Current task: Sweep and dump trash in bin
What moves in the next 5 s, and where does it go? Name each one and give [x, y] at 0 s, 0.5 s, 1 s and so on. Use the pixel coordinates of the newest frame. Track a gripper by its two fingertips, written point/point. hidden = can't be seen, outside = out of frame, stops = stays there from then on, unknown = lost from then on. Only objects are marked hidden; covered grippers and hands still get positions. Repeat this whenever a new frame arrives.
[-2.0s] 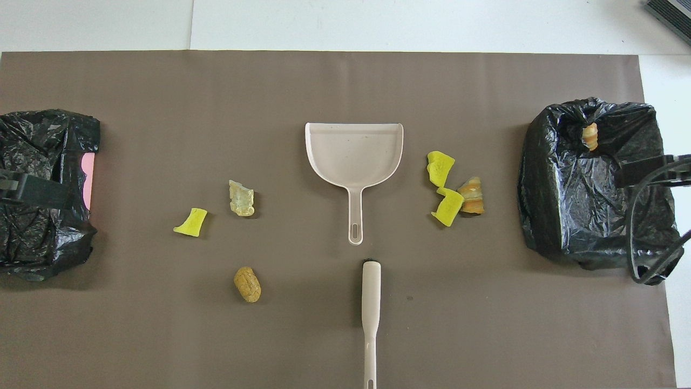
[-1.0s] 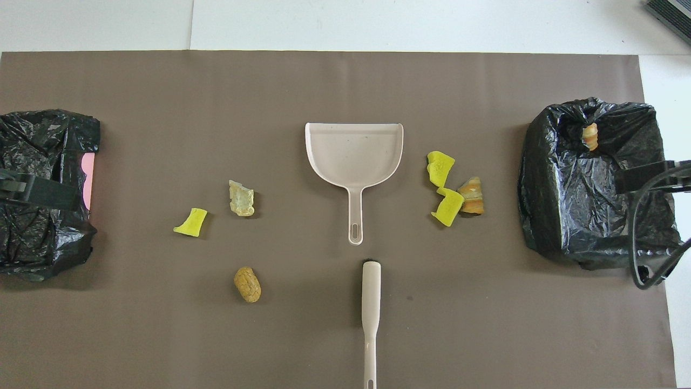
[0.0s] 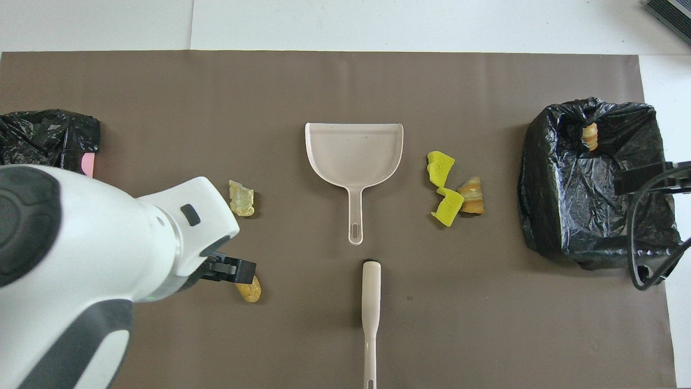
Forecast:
beige dustpan: [354, 168] [354, 168] [354, 168] [354, 168] [354, 168] [354, 168] [353, 166] [350, 163] [356, 175] [351, 220] [338, 236]
beige hand brush: [370, 324] [370, 324] [370, 324] [370, 324] [368, 326] [360, 335] [313, 328] [250, 285] [188, 235] [150, 211] [174, 213]
robot's left gripper: [233, 266]/[173, 255] [332, 319]/[280, 309] [386, 353]/[341, 344] [388, 354]/[348, 346] [387, 352]/[354, 347] [369, 354]/[357, 353] [321, 356]/[309, 356] [258, 309]/[245, 310] [196, 249]/[183, 251] [150, 230]/[138, 232] [174, 231]/[163, 230]
robot's right gripper: [682, 185]/[620, 187] [629, 190]/[573, 196] [495, 175]/[452, 183] [415, 179]/[373, 181] [375, 189]/[335, 192] [374, 203]/[336, 206] [361, 208]/[347, 209] [373, 194]/[360, 199] [405, 204]/[397, 216] [410, 226]/[408, 240] [390, 242]/[387, 256]

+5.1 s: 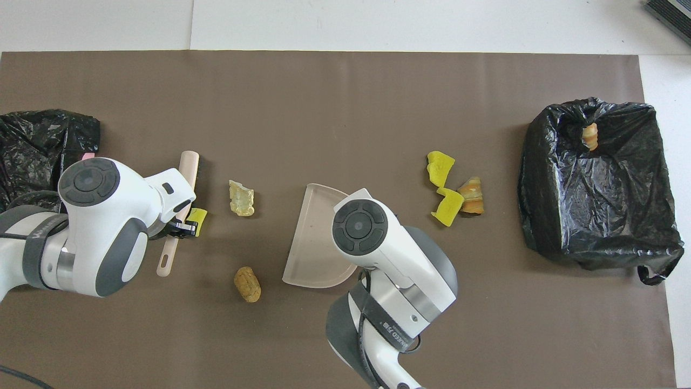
beige hand brush: [179, 213] [227, 229] [286, 267] [252, 263] [176, 264] [190, 278] [244, 281] [286, 284] [287, 294] [260, 315] [236, 335]
small yellow sponge scrap: [194, 223] hidden hidden hidden [217, 233] [217, 233] [260, 236] [307, 240] [318, 248] [314, 257] [313, 264]
pale food scrap: [242, 199] [256, 208] [318, 245] [326, 245] [325, 244] [325, 244] [325, 244] [331, 245] [341, 245] stops
brown oval nugget: [247, 284] [247, 284] hidden [247, 284] [247, 284] [247, 284] [247, 284] hidden hidden hidden [262, 289]
robot's left gripper: [181, 232]/[169, 230] [226, 249]/[216, 246] [289, 290]/[279, 285] [259, 284]/[248, 281] [170, 284]/[157, 285] [190, 296]/[178, 299] [256, 293]/[245, 295] [295, 305]/[284, 303] [291, 316]/[279, 313] [262, 340]/[249, 341] [250, 358]/[237, 364]
robot's right gripper: [389, 244]/[386, 258] [389, 245]/[386, 259] [390, 244]/[386, 258] [394, 242]/[391, 256] [395, 243]/[392, 257] [395, 243]/[392, 257] [395, 243]/[392, 257] [395, 243]/[392, 257] [395, 243]/[392, 257] [396, 243]/[393, 256] [400, 236]/[399, 250]

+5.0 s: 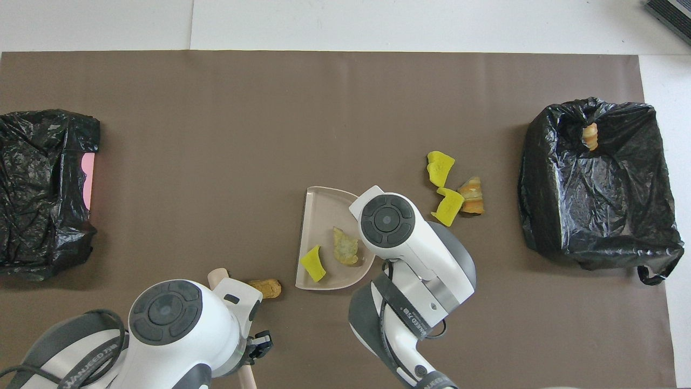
beige dustpan: [342, 240] [341, 242] [341, 242] [341, 242] [341, 242] [341, 242] [374, 213] [450, 178] [549, 153] [632, 159] [643, 173]
beige hand brush: [235, 335] [245, 339] [286, 309] [308, 293] [315, 293] [277, 280] [289, 304] [310, 334] [323, 354] stops
small yellow sponge scrap: [313, 264] [313, 267] [313, 267] [340, 262] [346, 264] [346, 264] [372, 237] [444, 206] [539, 184] [626, 188] [636, 194]
pale food scrap: [344, 247] [343, 250] [343, 250] [353, 242] [356, 242] [356, 242] [388, 217] [464, 186] [562, 162] [646, 162] [640, 166]
brown oval nugget: [262, 289] [262, 289] [282, 267] [322, 248] [331, 239] [331, 239] [362, 210] [436, 174] [531, 150] [612, 156] [610, 167]
robot's left gripper: [250, 358]/[237, 363] [259, 354]/[248, 362] [307, 320]/[298, 327] [323, 309]/[313, 313] [328, 310]/[317, 312] [284, 299]/[273, 300] [291, 323]/[280, 324] [324, 370]/[313, 372] [332, 385]/[321, 386] [331, 383]/[320, 384] [346, 373]/[311, 375]
robot's right gripper: [400, 236]/[399, 250] [398, 237]/[397, 251] [399, 237]/[398, 251] [399, 237]/[398, 251] [399, 237]/[398, 251] [399, 237]/[398, 251] [420, 222]/[417, 236] [513, 188]/[507, 202] [621, 168]/[616, 183] outside outside

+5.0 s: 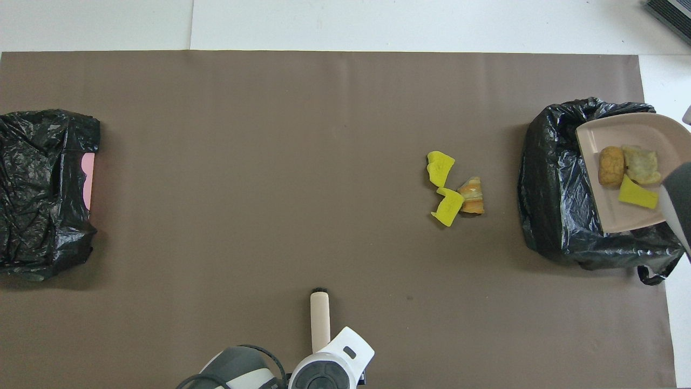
beige dustpan: [642, 173] [652, 173] [661, 173] [639, 177] [546, 177] [431, 174] [364, 158] [331, 154] [318, 162] [315, 167] [315, 168]
small yellow sponge scrap: [637, 193] [624, 206] [610, 218] hidden hidden [612, 214] stops
pale food scrap: [641, 165] [619, 178] [596, 190] hidden hidden [606, 183] stops
brown oval nugget: [611, 166] [592, 174] [574, 181] [574, 182] hidden [574, 182] stops
robot's left gripper: [345, 375]/[312, 378] [337, 287]/[290, 286] [248, 199]/[192, 194] [147, 181]/[80, 172] [81, 185]/[10, 173] [67, 187]/outside [62, 192]/outside [66, 196]/outside [63, 197]/outside [62, 198]/outside [69, 198]/outside
robot's right gripper: outside outside outside outside [631, 174]/[628, 194] [489, 203]/[479, 218] [391, 208]/[376, 214] [339, 197]/[325, 198] [323, 209]/[309, 209] [331, 213]/[307, 213] [346, 237]/[303, 239]

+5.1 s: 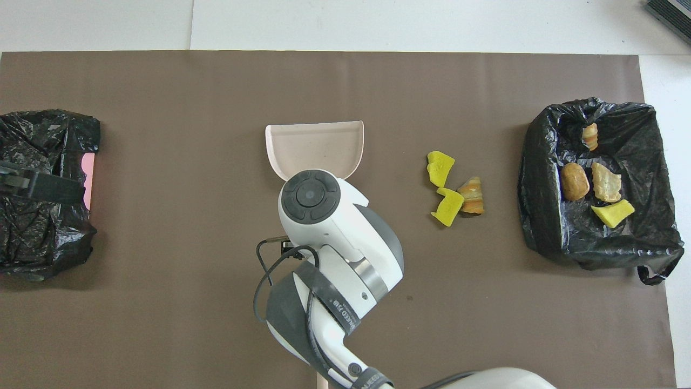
beige dustpan: [315, 168] [315, 168] [315, 168] [315, 168] [315, 168] [316, 168] [323, 163] [331, 163] [339, 186] [354, 205] [352, 215]
beige hand brush: [321, 351] hidden [321, 351] [321, 351] [320, 352] [331, 352] [387, 323] [459, 246] [496, 199] [487, 201] [438, 217]
yellow sponge chunk: [439, 168] [439, 168] [439, 168] [439, 168] [439, 168] [439, 168] [439, 168] [439, 168] [439, 168] [439, 168] [406, 177]
notched yellow sponge scrap: [447, 206] [447, 206] [447, 206] [447, 206] [447, 206] [447, 206] [447, 206] [447, 206] [447, 206] [444, 210] [403, 233]
striped bread piece: [471, 197] [471, 197] [471, 197] [471, 197] [471, 197] [471, 197] [471, 197] [471, 197] [471, 197] [466, 197] [421, 206]
robot's left gripper: [78, 191]/[8, 177] [200, 163]/[144, 150] [291, 186]/[245, 179] [326, 209]/[285, 203] [331, 212]/[292, 207] [327, 211]/[301, 208] [320, 204]/[307, 202] [305, 207]/[294, 199] [296, 216]/[288, 205] [310, 234]/[304, 221] [304, 241]/[300, 228]
robot's right gripper: [344, 253]/[302, 257] [346, 324]/[304, 332] [348, 377]/[306, 387] [348, 387]/outside [333, 382]/[314, 386] [335, 385]/[324, 388] [407, 359]/[395, 362] [468, 261]/[456, 263] [509, 204]/[497, 207] [506, 211]/[496, 215] [455, 228]/[445, 231]

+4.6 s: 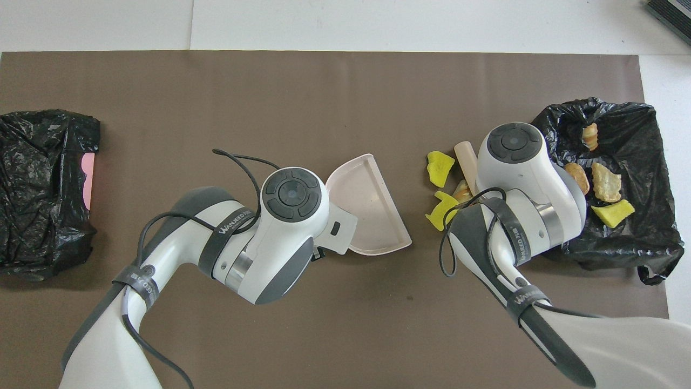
beige dustpan: [357, 209] [350, 217] [344, 219] [339, 218] [319, 202] [246, 179] [110, 167] [2, 182] hidden hidden hidden
beige hand brush: [483, 204] [425, 221] [392, 230] [403, 242] [390, 290] [369, 321] [356, 327] stops
yellow sponge chunk: [439, 168] [395, 180] [361, 181] [355, 185] [335, 170] [263, 146] [120, 133] hidden hidden hidden hidden
notched yellow sponge scrap: [443, 211] [391, 240] [360, 239] [347, 236] [324, 220] [249, 200] [110, 194] hidden hidden hidden hidden
striped bread piece: [464, 197] [408, 209] [353, 211] [340, 208] [317, 191] [243, 167] [100, 159] hidden hidden hidden hidden
robot's left gripper: [310, 236]/[304, 223] [303, 243]/[298, 229] [300, 243]/[296, 230] [292, 237]/[289, 224] [275, 224]/[273, 210] [190, 188]/[188, 173] [23, 188]/[19, 172] outside outside outside outside
robot's right gripper: [495, 215]/[485, 218] [436, 235]/[426, 237] [395, 248]/[385, 249] [408, 258]/[396, 259] [394, 314]/[382, 315] [371, 355]/[359, 355] [358, 355]/[346, 355] [361, 354]/[348, 354] [373, 342]/[331, 341] [405, 273]/[361, 268] [483, 203]/[437, 194]

